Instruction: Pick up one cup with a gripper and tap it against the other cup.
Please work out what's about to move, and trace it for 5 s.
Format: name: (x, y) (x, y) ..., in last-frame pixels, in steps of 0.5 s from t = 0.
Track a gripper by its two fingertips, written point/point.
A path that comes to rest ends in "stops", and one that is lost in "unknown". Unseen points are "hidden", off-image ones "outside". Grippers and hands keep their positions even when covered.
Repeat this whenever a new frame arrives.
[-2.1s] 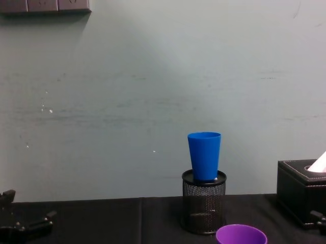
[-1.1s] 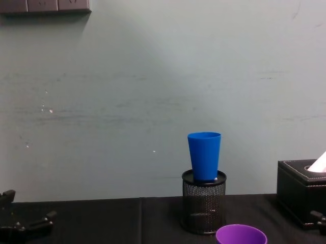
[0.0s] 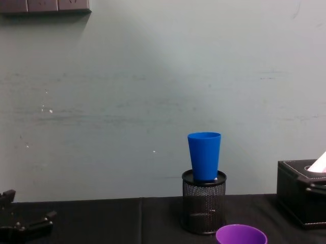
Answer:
purple plastic cup: (241, 238) (241, 238) (241, 238) (241, 238) (241, 238) (240, 238) (239, 237) (239, 233) (230, 207) (230, 173) (230, 171)
robot's right gripper: (298, 183)/outside (279, 235)/(310, 208) outside/(289, 238) outside/(269, 243) outside/(255, 236) outside/(243, 231) outside/(242, 232) outside/(237, 229) (202, 199)/(224, 182) (205, 159)/(227, 147) (204, 159)/(227, 147)

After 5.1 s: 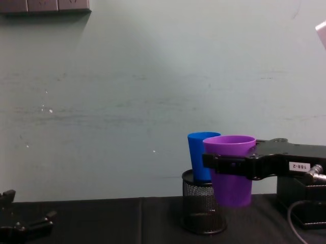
purple plastic cup: (230, 170) (230, 171) (230, 171) (230, 171) (230, 171) (228, 172) (223, 174) (214, 169) (208, 166) (206, 162) (205, 159)
robot's right gripper: (204, 159)/(227, 147) (204, 160)/(226, 147) (204, 160)/(226, 147) (204, 160)/(226, 147) (204, 160)/(226, 147) (203, 163)/(225, 150) (199, 163)/(221, 152) (192, 159)/(213, 151) (188, 157)/(208, 150) (186, 150)/(206, 143) (187, 146)/(207, 139)

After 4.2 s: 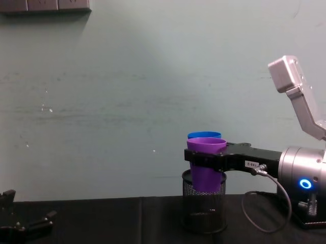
purple plastic cup: (206, 164) (206, 161) (205, 158) (205, 155) stops
robot's right gripper: (186, 154)/(206, 146) (187, 148)/(206, 141) stops

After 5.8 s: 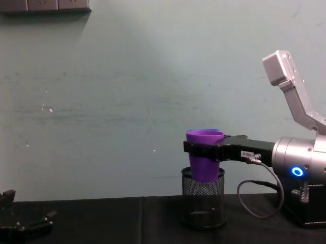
purple plastic cup: (205, 155) (215, 173) (226, 192) (237, 211) (245, 228) (245, 235) (244, 237) stops
robot's right gripper: (186, 146)/(205, 139) (185, 153)/(204, 145) (193, 155)/(212, 145) (212, 201)/(232, 186) (223, 234)/(244, 216) outside/(241, 230) outside/(244, 226) (214, 228)/(242, 204) (248, 179)/(283, 165) (278, 203)/(318, 189) (278, 204)/(317, 190)

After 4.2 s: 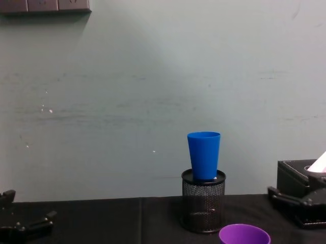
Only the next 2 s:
robot's right gripper: (271, 193)/(309, 180) (278, 204)/(318, 191) stops

